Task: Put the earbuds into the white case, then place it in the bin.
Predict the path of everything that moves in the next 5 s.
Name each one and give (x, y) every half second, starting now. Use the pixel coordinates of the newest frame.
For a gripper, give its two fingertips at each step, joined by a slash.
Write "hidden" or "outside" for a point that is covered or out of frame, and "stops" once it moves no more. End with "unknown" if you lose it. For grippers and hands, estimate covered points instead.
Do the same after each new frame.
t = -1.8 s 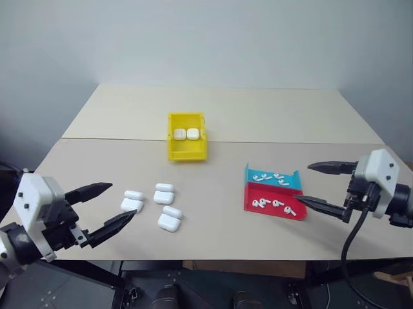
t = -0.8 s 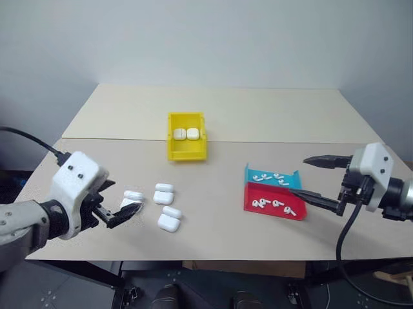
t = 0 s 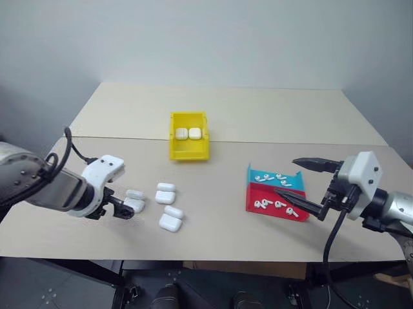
left gripper: (115, 192)/(134, 213) (123, 189)/(141, 205) (119, 174)/(140, 189) (114, 159)/(138, 173) (119, 121)/(149, 127) (122, 91)/(150, 97) (121, 97)/(148, 105) (129, 123)/(154, 133) (137, 149)/(161, 160) (131, 173)/(151, 190) (133, 185)/(151, 201)
right gripper: (292, 161)/(274, 189) (288, 164)/(270, 194) (288, 165)/(270, 195) (288, 167)/(269, 196) (288, 160)/(270, 190) (287, 157)/(268, 186) (285, 157)/(266, 186) (282, 157)/(264, 186) (279, 158)/(261, 186) (280, 161)/(262, 188) (280, 162)/(263, 190)

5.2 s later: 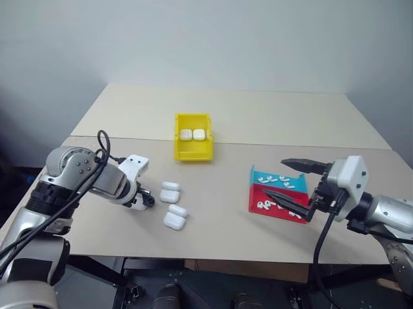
white earbud case: (139, 201) (137, 204) (145, 182) (143, 191) (141, 208) (141, 215) (141, 215) (145, 203) (206, 165) (247, 156) (241, 159)
left gripper: (136, 187)/(154, 203) (132, 194)/(147, 205) (144, 175)/(157, 189) (149, 183)/(153, 206) (147, 196)/(145, 225) (146, 201)/(143, 232) (143, 204)/(138, 232) (148, 192)/(148, 216) (208, 162)/(216, 182) (247, 151)/(257, 178) (241, 153)/(252, 181)
right gripper: (280, 162)/(263, 189) (280, 162)/(263, 190) (279, 158)/(260, 186) (278, 157)/(259, 185) (277, 159)/(258, 187) (276, 159)/(257, 187) (275, 158)/(257, 187) (277, 158)/(258, 186) (285, 159)/(268, 185) (296, 173)/(287, 197) (300, 184)/(297, 205)

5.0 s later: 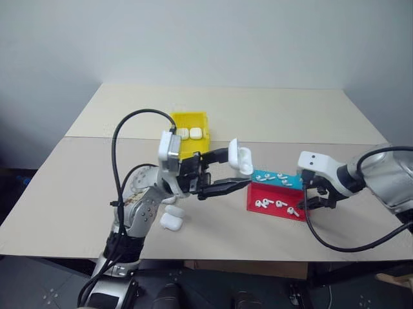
white earbud case: (241, 159) (239, 164) (239, 165) (238, 166) (239, 166) (240, 167) (239, 160) (236, 154) (235, 148) (232, 148) (231, 151)
white earbud: (292, 211) (292, 211) hidden hidden (294, 211) (294, 211) (281, 171) (268, 144) (246, 130) (243, 131) (243, 123)
left gripper: (241, 153)/(252, 181) (239, 158)/(250, 185) (239, 159)/(250, 186) (238, 160)/(250, 187) (239, 161)/(250, 187) (239, 161)/(251, 188) (238, 155)/(250, 181) (235, 149)/(248, 174) (233, 142)/(246, 169) (230, 143)/(243, 168) (230, 145)/(243, 171)
right gripper: (300, 184)/(297, 205) (296, 196)/(290, 216) (294, 196)/(289, 215) (293, 196)/(288, 214) (296, 202)/(290, 216) (295, 208)/(291, 213) (282, 167)/(276, 173) (269, 140)/(261, 148) (247, 125)/(239, 134) (243, 125)/(235, 135) (243, 117)/(236, 127)

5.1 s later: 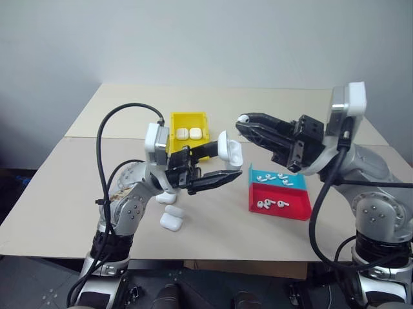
white earbud case: (230, 151) (232, 151) (232, 151) (232, 150) (233, 149) (233, 148) (232, 147) (226, 147) (222, 149) (217, 149) (215, 149)
white earbud: (243, 120) (241, 126) (241, 127) (239, 128) (237, 134) (236, 138) (236, 142) (229, 141) (226, 142) (220, 143) (217, 143)
left gripper: (230, 146)/(243, 172) (231, 145)/(244, 171) (231, 145)/(244, 171) (232, 145)/(244, 170) (232, 144)/(244, 168) (232, 144)/(244, 168) (231, 144)/(243, 168) (225, 143)/(237, 167) (221, 143)/(234, 168) (217, 144)/(230, 168) (214, 144)/(228, 168)
right gripper: (243, 115)/(236, 125) (241, 120)/(234, 130) (241, 121)/(233, 131) (239, 122)/(232, 131) (237, 126)/(230, 141) (237, 126)/(228, 151) (237, 126)/(226, 161) (249, 139)/(240, 165) (257, 159)/(252, 175) (260, 170)/(261, 181) (258, 174)/(261, 181)

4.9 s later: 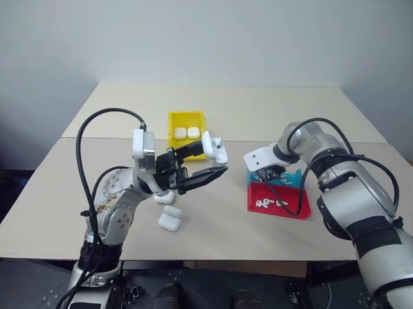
white earbud case: (215, 149) (214, 150) (214, 151) (215, 142) (224, 140) (226, 140) (225, 137) (228, 141) (231, 149) (229, 148) (217, 140)
white earbud: (217, 143) (216, 144) (217, 145) (218, 136) (228, 134) (231, 134) (230, 132) (231, 135) hidden hidden hidden
white earbud: (261, 179) (260, 180) (256, 171) (267, 135) (252, 124) (234, 136) (232, 141) (234, 146) hidden hidden hidden
left gripper: (214, 144)/(228, 168) (213, 145)/(227, 169) (214, 146)/(227, 170) (214, 137)/(227, 160) (223, 136)/(236, 159) (226, 136)/(239, 160) (225, 134)/(237, 157) (227, 138)/(239, 159) (229, 143)/(240, 165) (227, 142)/(238, 163) (211, 129)/(227, 145)
right gripper: (258, 173)/(261, 182) (259, 176)/(261, 181) (255, 167)/(256, 172) (266, 131)/(263, 135) (254, 117)/(251, 121) (236, 128)/(232, 133) (236, 136)/(229, 145) (254, 132)/(250, 137) (247, 129)/(245, 132) (240, 131)/(238, 134) (244, 122)/(242, 125)

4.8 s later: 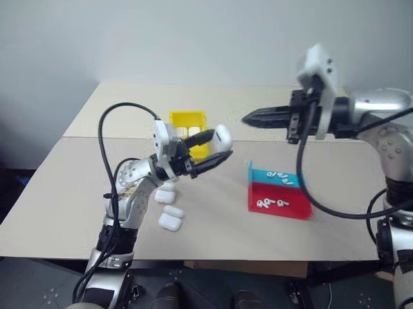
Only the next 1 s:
white earbud case: (222, 139) (210, 141) (197, 143)
left gripper: (218, 132)/(233, 151) (201, 125)/(217, 135) (183, 117)/(202, 120)
right gripper: (244, 118)/(242, 120) (243, 130)/(241, 132) (243, 141)/(241, 144)

